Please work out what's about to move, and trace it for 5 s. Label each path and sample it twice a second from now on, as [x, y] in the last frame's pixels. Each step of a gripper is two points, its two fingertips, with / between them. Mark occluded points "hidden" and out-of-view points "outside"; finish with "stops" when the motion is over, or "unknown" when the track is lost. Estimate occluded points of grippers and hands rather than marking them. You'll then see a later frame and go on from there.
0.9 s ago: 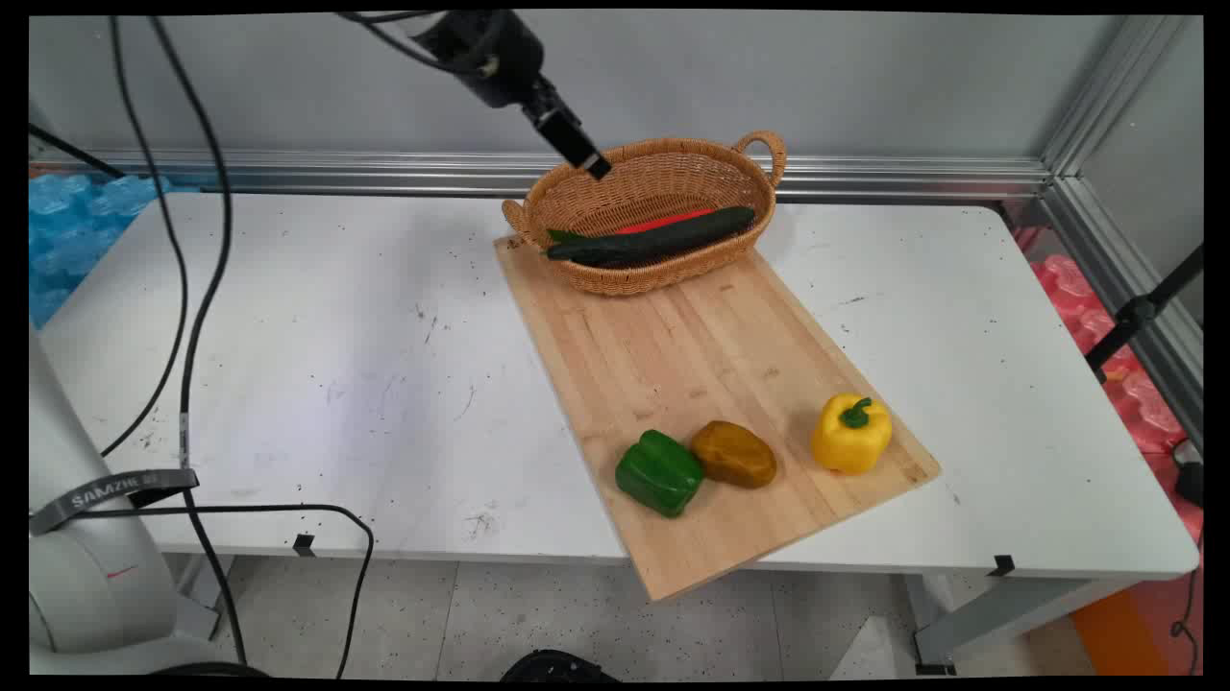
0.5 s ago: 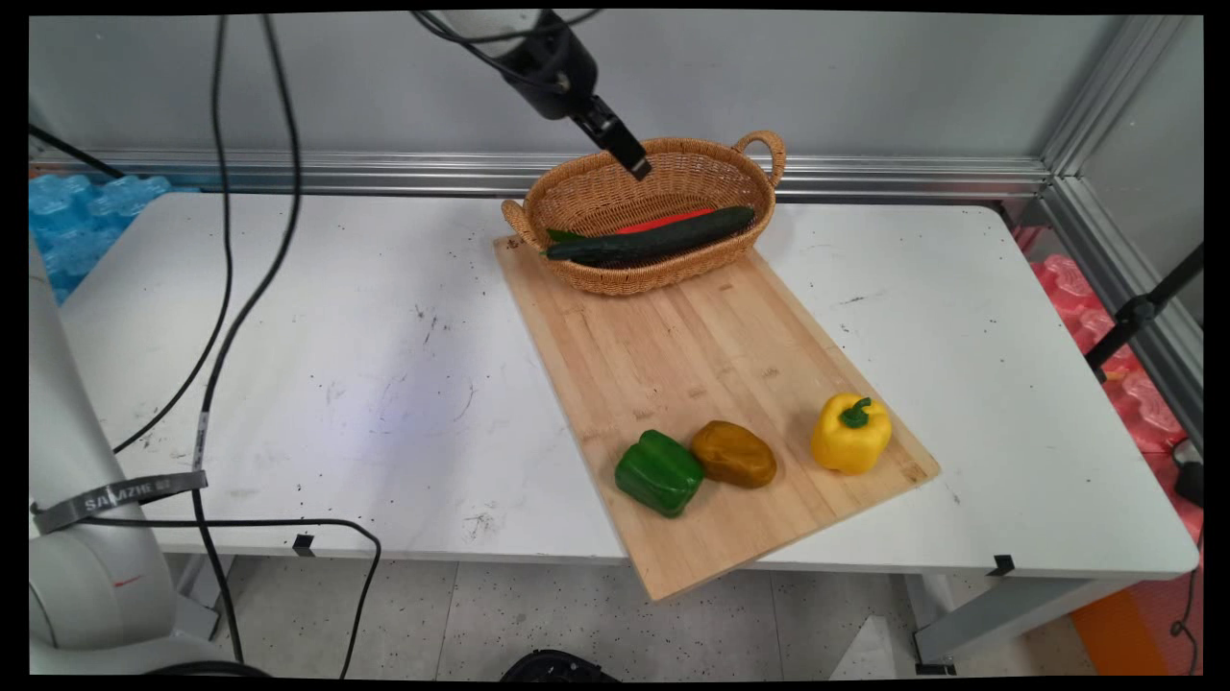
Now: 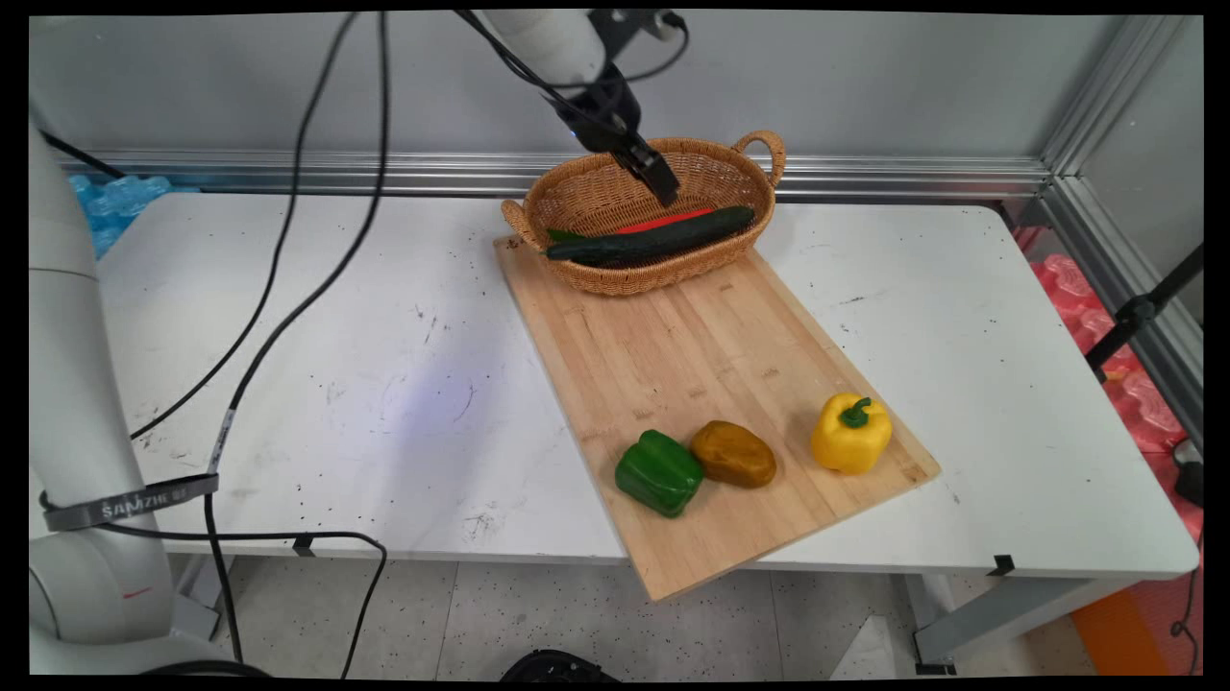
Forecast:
dark green cucumber: [659, 240] [659, 240] [656, 239] [651, 238] [646, 211] [644, 173] [657, 178] [683, 228] [710, 286] [724, 342] [725, 369]
black robot gripper: [667, 205]/[675, 188] [678, 234]/[678, 213] [672, 239]/[672, 221] [664, 240]/[664, 225] [660, 215]/[661, 199] [654, 181]/[656, 166] [657, 184]/[660, 167] [675, 235]/[681, 218] [696, 293]/[703, 276] [709, 348]/[717, 329] [710, 386]/[714, 356]

